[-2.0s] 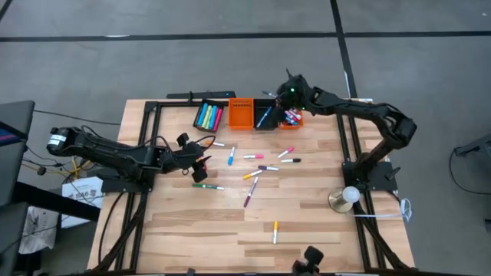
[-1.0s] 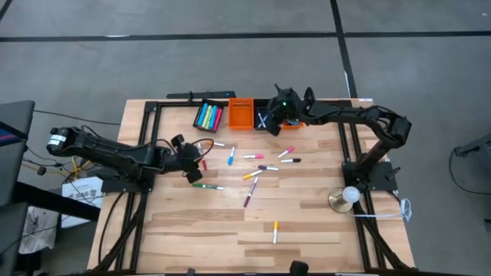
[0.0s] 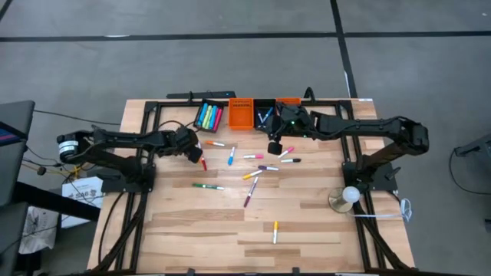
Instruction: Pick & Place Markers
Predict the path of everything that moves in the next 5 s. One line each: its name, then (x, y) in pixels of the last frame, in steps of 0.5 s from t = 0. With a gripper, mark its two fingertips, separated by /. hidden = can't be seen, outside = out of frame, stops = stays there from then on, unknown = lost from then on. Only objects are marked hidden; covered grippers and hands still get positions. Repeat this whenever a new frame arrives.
red and white marker: (203, 156) (203, 156) (203, 156) (203, 156) (203, 156) (203, 156) (203, 156) (203, 156) (203, 156) (205, 156) (214, 153)
robot's left gripper: (185, 144)/(191, 147) (187, 150)/(192, 155) (191, 143)/(196, 149) (190, 146)/(194, 153) (192, 147)/(193, 155) (190, 146)/(189, 154) (187, 152)/(185, 159) (189, 153)/(188, 161) (189, 156)/(188, 162) (191, 158)/(191, 159) (196, 149)/(196, 151)

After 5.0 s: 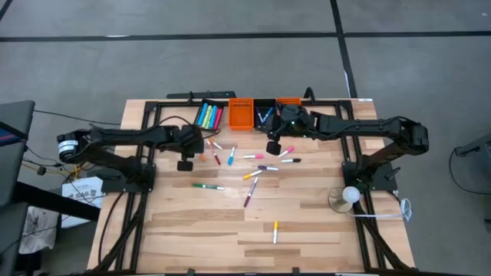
light green marker: hidden hidden (228, 155) (233, 155) (233, 155) (233, 154) (233, 153) (236, 147) (250, 130) (267, 111) (269, 115)
robot's left gripper: (196, 149)/(196, 151) (220, 144)/(220, 146) (231, 154)/(231, 157) (235, 153)/(235, 156) (235, 153)/(235, 156) (235, 153)/(235, 156) (235, 151)/(235, 155) (233, 142)/(235, 151) (232, 140)/(234, 150) (231, 137)/(233, 147) (227, 131)/(231, 140)
robot's right gripper: (257, 129)/(258, 126) (249, 138)/(249, 135) (247, 152)/(246, 148) (236, 153)/(235, 149) (236, 159)/(234, 149) (233, 153)/(232, 145) (233, 152)/(233, 150) (235, 147)/(235, 147) (247, 122)/(247, 121) (261, 98)/(262, 97) (258, 100)/(258, 99)

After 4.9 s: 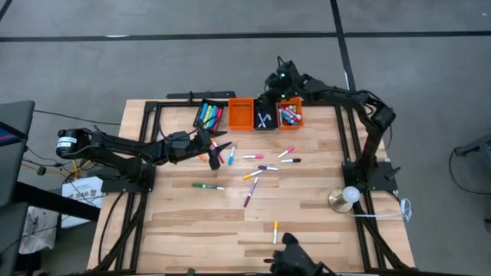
robot's left gripper: (228, 133)/(232, 142) (225, 130)/(230, 139) (224, 132)/(228, 141) (215, 152)/(217, 161) (205, 171)/(206, 180) (197, 176)/(198, 184) (197, 177)/(198, 185) (198, 177)/(199, 185) (199, 176)/(199, 184) (200, 178)/(201, 186) (202, 170)/(205, 177)
robot's right gripper: (259, 98)/(259, 98) (260, 103)/(261, 101) (257, 100)/(260, 96) (257, 97)/(259, 92) (267, 117)/(268, 111) stops

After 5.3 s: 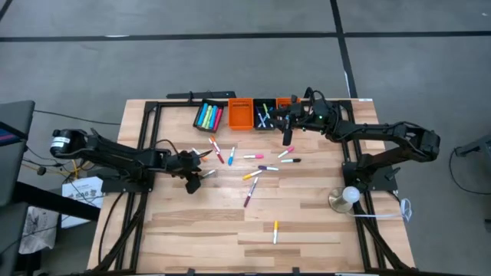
dark green marker: (203, 177) (203, 176) (203, 174) (209, 170) (217, 158) (223, 156) (229, 156) (229, 156) stops
robot's left gripper: (201, 171)/(203, 178) (200, 173)/(202, 179) (201, 176)/(201, 177) (206, 173)/(206, 174) (219, 157)/(219, 159) (230, 154)/(230, 156) (233, 156)/(233, 158) stops
robot's right gripper: (265, 118)/(267, 112) (265, 118)/(267, 112) (265, 118)/(267, 112) (262, 127)/(263, 121) (259, 141)/(259, 134) (245, 148)/(244, 141) (231, 161)/(229, 155) (231, 159)/(229, 152) (230, 155)/(228, 148) (230, 156)/(228, 149) (229, 154)/(229, 154)

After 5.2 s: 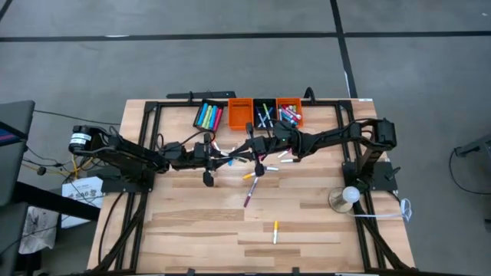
dark green marker: (233, 157) (232, 158) (232, 159) (232, 159) (231, 159) (233, 155) (241, 135) (249, 115) (256, 100) (254, 105) (256, 101)
robot's right gripper: (229, 154)/(229, 154) (232, 158)/(230, 151) (230, 162)/(227, 151) (222, 163)/(220, 154) (222, 160)/(222, 159) (222, 160)/(222, 159) (232, 147)/(232, 146) (243, 107)/(243, 106) (249, 98)/(250, 97) (250, 99)/(251, 98) (253, 94)/(255, 93)

